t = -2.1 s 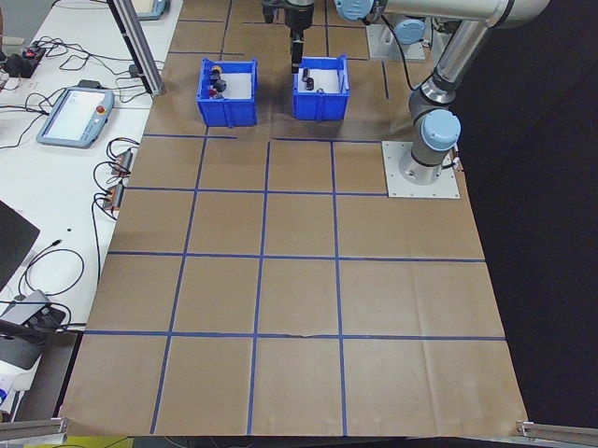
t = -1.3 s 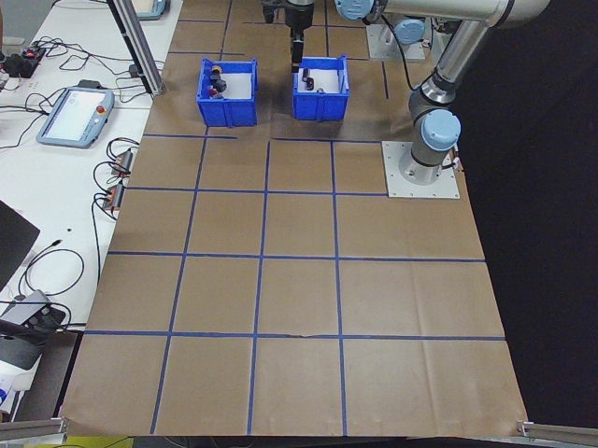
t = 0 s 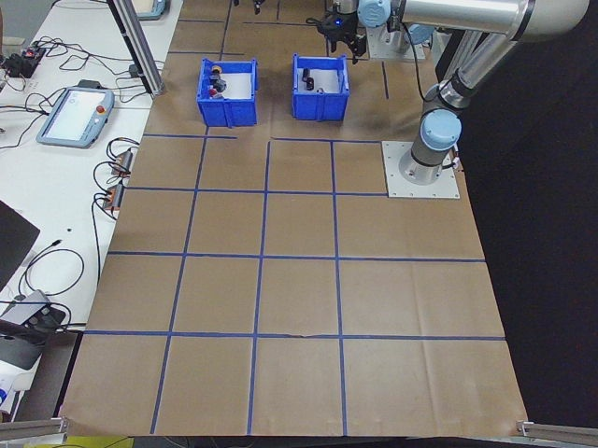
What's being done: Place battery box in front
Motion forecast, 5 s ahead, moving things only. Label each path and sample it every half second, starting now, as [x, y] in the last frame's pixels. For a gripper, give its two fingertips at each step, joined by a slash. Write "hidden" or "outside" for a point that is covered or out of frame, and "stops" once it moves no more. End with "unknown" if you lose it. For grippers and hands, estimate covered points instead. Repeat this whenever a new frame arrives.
blue bin with colored push buttons: [227, 92] [227, 92] [227, 92] [228, 92] [228, 92] [227, 90] [219, 79] [209, 58] [198, 28] [209, 16] [222, 5]
blue bin with black batteries: [320, 88] [320, 88] [320, 88] [320, 88] [320, 88] [320, 87] [318, 86] [310, 89] [298, 95] [272, 90] [243, 83]
left gripper: [235, 6]/[257, 14] [234, 32]/[259, 36] [237, 60]/[263, 61] [242, 74]/[265, 74] [247, 84]/[266, 83] [249, 88]/[264, 87] [242, 73]/[249, 74] [232, 51]/[237, 53] [221, 23]/[225, 25] outside outside
right gripper: [333, 52]/[355, 63] [351, 65]/[376, 67] [344, 76]/[370, 77] [340, 80]/[362, 81] [337, 82]/[354, 83] [335, 83]/[347, 84] [335, 81]/[343, 81] [330, 83]/[335, 84] [320, 89]/[325, 90] [292, 86]/[297, 87] [262, 81]/[266, 83]

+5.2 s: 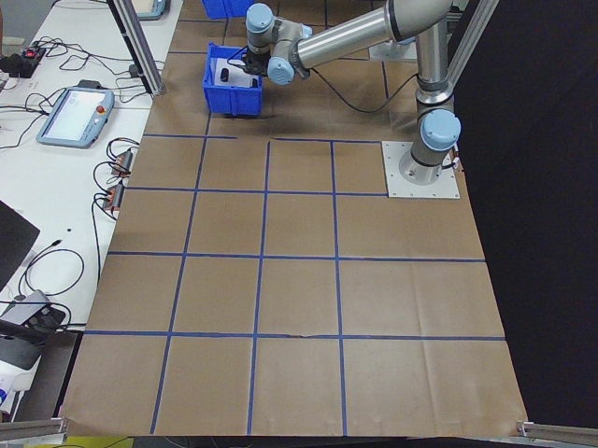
blue bin with colored push buttons: [227, 2] [257, 2] hidden hidden hidden [302, 44] [303, 55] [306, 71] [306, 76] stops
left gripper: outside outside outside outside outside [323, 36]/[328, 37] [325, 49]/[330, 50] [328, 67]/[333, 68] [322, 65]/[334, 68] [314, 56]/[334, 61] [309, 51]/[334, 58]
right gripper: [251, 79]/[256, 81] [246, 80]/[252, 82] [244, 67]/[260, 72] [247, 54]/[270, 62] [269, 49]/[282, 59] [291, 44]/[293, 55] [297, 48]/[296, 60] [295, 57]/[294, 69] stops

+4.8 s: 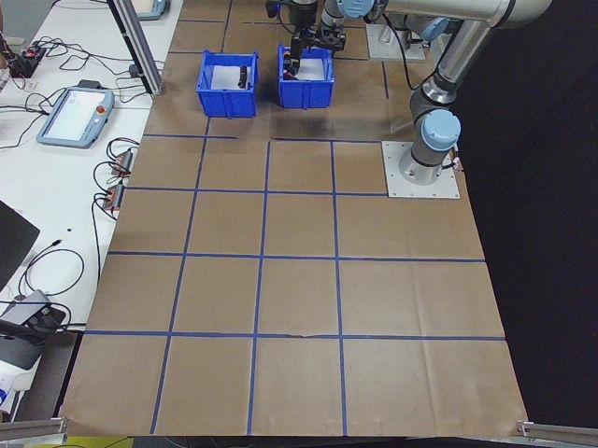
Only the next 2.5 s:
right gripper: [296, 60]/[294, 72] [300, 56]/[299, 69] [301, 56]/[300, 69] [304, 58]/[304, 71] [307, 61]/[307, 73] [307, 63]/[306, 77]

